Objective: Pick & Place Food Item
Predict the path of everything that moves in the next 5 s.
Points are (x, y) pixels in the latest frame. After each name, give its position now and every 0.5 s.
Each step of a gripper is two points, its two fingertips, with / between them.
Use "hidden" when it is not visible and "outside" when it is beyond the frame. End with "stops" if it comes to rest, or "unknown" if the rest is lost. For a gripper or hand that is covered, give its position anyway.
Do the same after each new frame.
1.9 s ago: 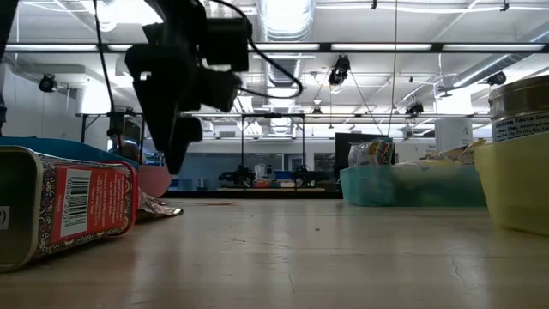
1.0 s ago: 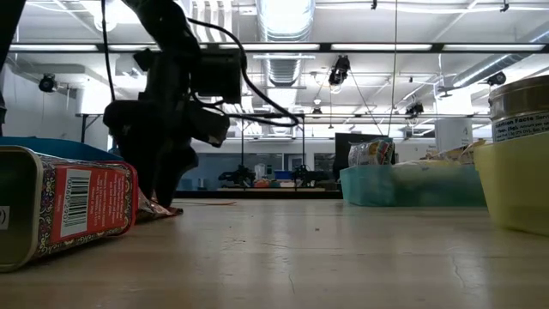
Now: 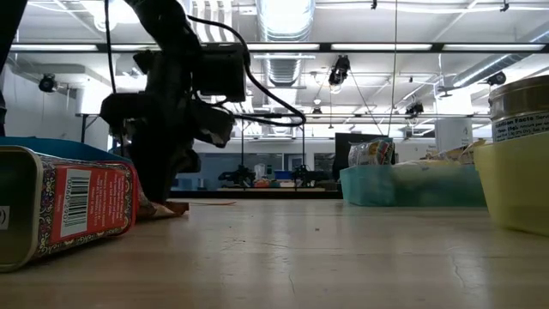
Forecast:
orange snack bag: (148, 205) (208, 149) (237, 66) (242, 14) (242, 9) (243, 7) (248, 2) (250, 2) (253, 7) (220, 50) (156, 133)
robot's left gripper: (154, 212)/(154, 212) (198, 130)/(198, 130) (225, 40)/(225, 40) outside outside outside outside outside outside outside outside
robot's right gripper: outside outside outside outside outside outside outside/(272, 3) outside/(264, 12) outside outside outside

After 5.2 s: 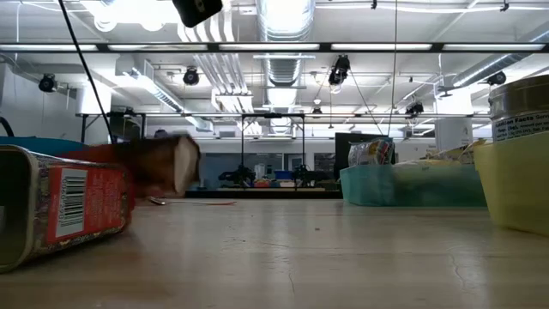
orange snack bag: (130, 167) (148, 194) (148, 194) (148, 194) (148, 194) (148, 194) (148, 192) (152, 188) (182, 129) (228, 12) hidden
robot's left gripper: outside outside (137, 56)/(119, 30) (96, 93)/(68, 74) (110, 50)/(84, 26) (115, 41)/(91, 16) (117, 41)/(93, 17) (116, 42)/(94, 17) (120, 36)/(101, 11) outside outside
robot's right gripper: outside outside outside/(250, 31) (181, 54)/(188, 74) (170, 187)/(178, 166) (149, 197)/(162, 172) (152, 202)/(163, 180) (161, 197)/(164, 193) (188, 178)/(189, 177) (251, 4)/(253, 5) outside

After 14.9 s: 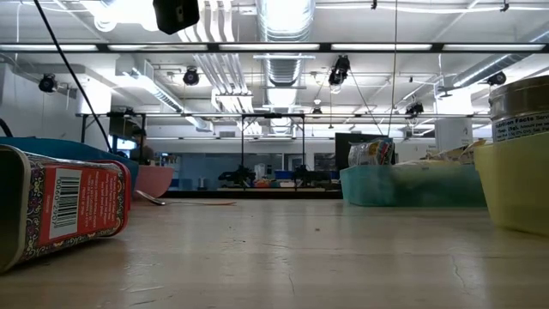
robot's left gripper: outside outside outside outside outside (209, 65)/(217, 39) (209, 129)/(213, 124) (188, 181)/(186, 184) (186, 193)/(179, 194) (186, 205)/(178, 207) (183, 208)/(183, 208)

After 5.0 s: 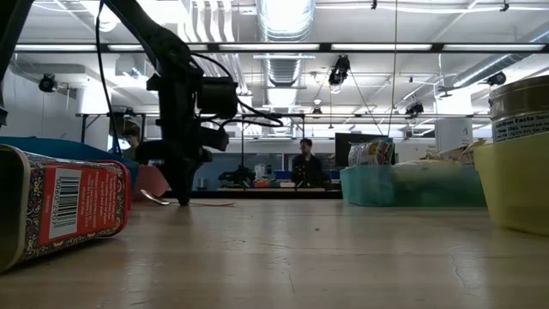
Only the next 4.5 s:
metal fork: (187, 202) (188, 190) (183, 168) (148, 134) (109, 118) (65, 128) (39, 134) hidden hidden hidden
robot's left gripper: (183, 208)/(183, 208) (188, 199)/(188, 199) (186, 171)/(186, 171) (170, 131)/(170, 131) (105, 111)/(105, 111) (58, 122)/(58, 122) (41, 154)/(41, 154) (65, 187)/(65, 187) (70, 199)/(70, 199) (80, 200)/(73, 201)

